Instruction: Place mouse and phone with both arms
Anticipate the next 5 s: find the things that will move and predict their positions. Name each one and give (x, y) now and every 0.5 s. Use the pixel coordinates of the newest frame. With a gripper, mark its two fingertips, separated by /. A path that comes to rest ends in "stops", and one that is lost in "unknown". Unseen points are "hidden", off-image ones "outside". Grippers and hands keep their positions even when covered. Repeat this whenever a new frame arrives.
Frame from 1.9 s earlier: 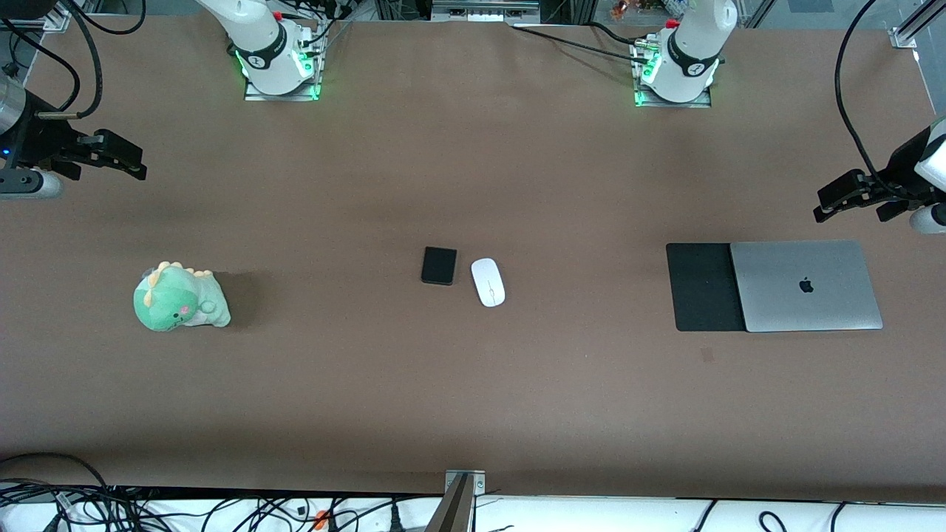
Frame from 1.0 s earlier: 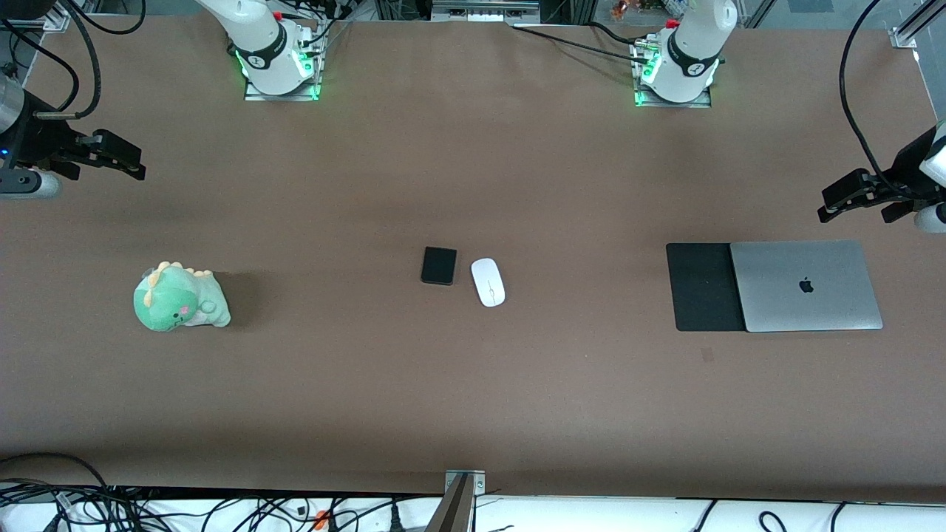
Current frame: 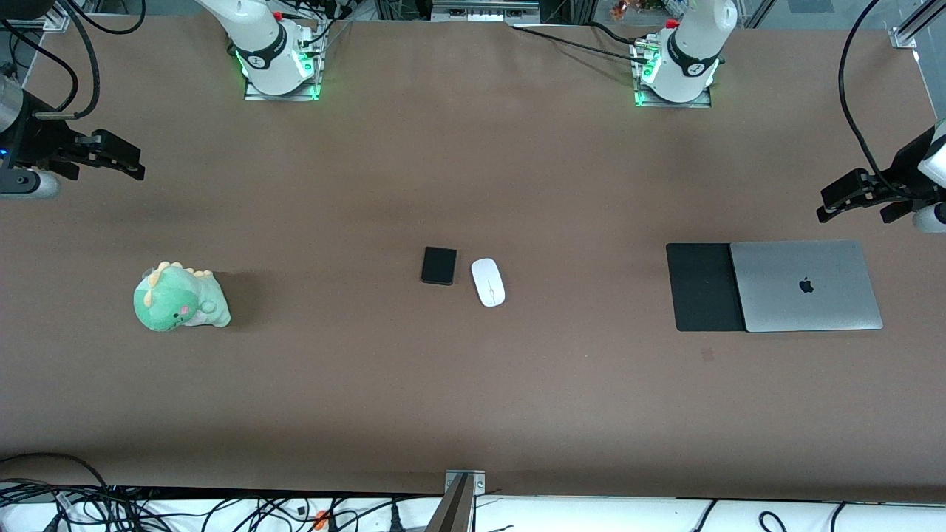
robot's left gripper: (821, 217)/(880, 216) (821, 217)/(880, 216) (821, 217)/(880, 216) (828, 219)/(889, 218) (815, 222)/(872, 222) (775, 223)/(829, 222) (669, 259)/(717, 253) (554, 273)/(597, 262) (498, 282)/(537, 268) (478, 292)/(514, 275) (471, 294)/(506, 279)

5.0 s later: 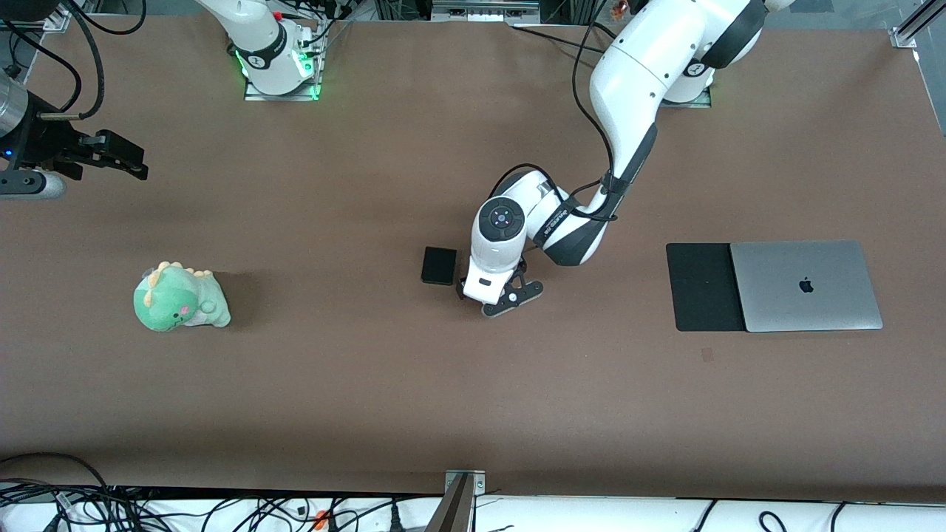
white computer mouse: hidden hidden hidden hidden hidden (652, 305) (726, 285) (719, 280) (707, 284) stops
robot's left gripper: (471, 294)/(506, 279) (471, 292)/(505, 278) (477, 292)/(501, 282) (484, 298)/(508, 289) (552, 323)/(578, 312) (650, 316)/(679, 308) (712, 294)/(741, 291) (707, 285)/(733, 285) (696, 290)/(721, 290) (688, 292)/(713, 292) (689, 296)/(727, 295)
robot's right gripper: (82, 175)/(142, 175) (87, 175)/(146, 174) (90, 177)/(149, 176) (142, 193)/(197, 190) (226, 224)/(277, 227) (309, 256)/(353, 265) (387, 259)/(427, 268) (411, 257)/(451, 263) (414, 262)/(452, 267) stops

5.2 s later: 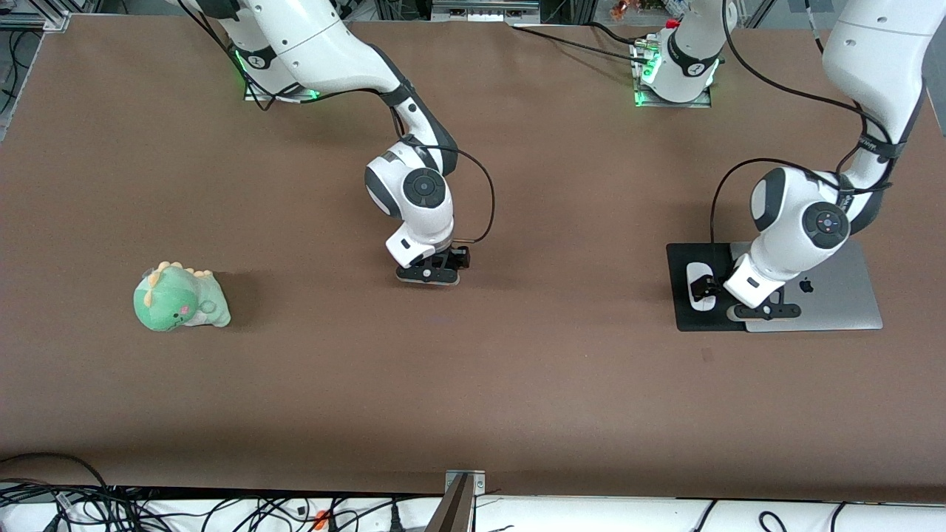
small black phone: (439, 266) (439, 266) (411, 278) (352, 286) (293, 288) (271, 286) stops
robot's left gripper: (697, 298)/(736, 297) (742, 296)/(788, 293) (789, 257)/(844, 255) (832, 216)/(895, 214) (827, 211)/(889, 210) (823, 209)/(883, 207) (826, 204)/(887, 202) (823, 207)/(883, 206) (832, 209)/(891, 208) stops
robot's right gripper: (418, 266)/(454, 269) (421, 267)/(452, 270) (388, 276)/(420, 278) (338, 283)/(373, 282) (270, 286)/(304, 285) (245, 288)/(277, 288) (248, 285)/(285, 286) (246, 289)/(284, 290) (215, 281)/(259, 282) (151, 236)/(200, 239) (84, 187)/(136, 193)

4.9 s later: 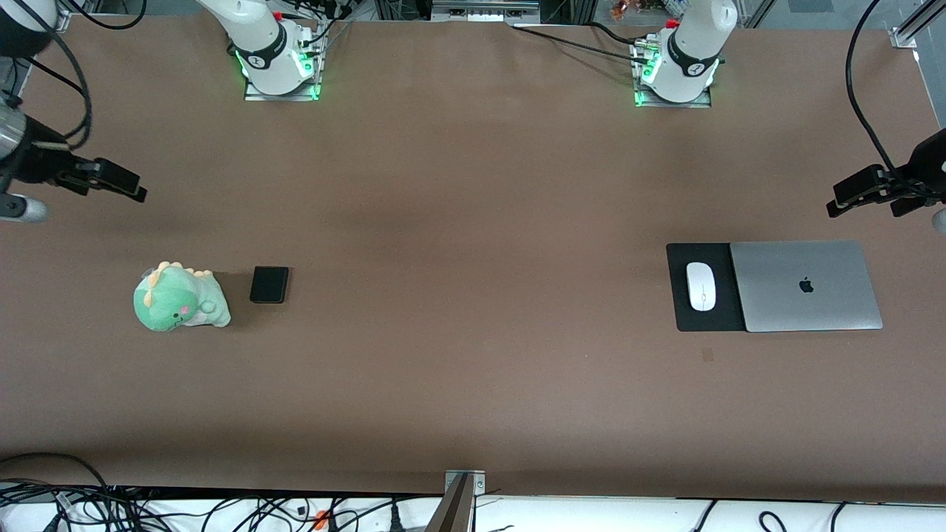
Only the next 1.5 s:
robot's right gripper: (89, 190)/(140, 197) (52, 159)/(109, 166) (24, 142)/(86, 150) (17, 142)/(79, 150)

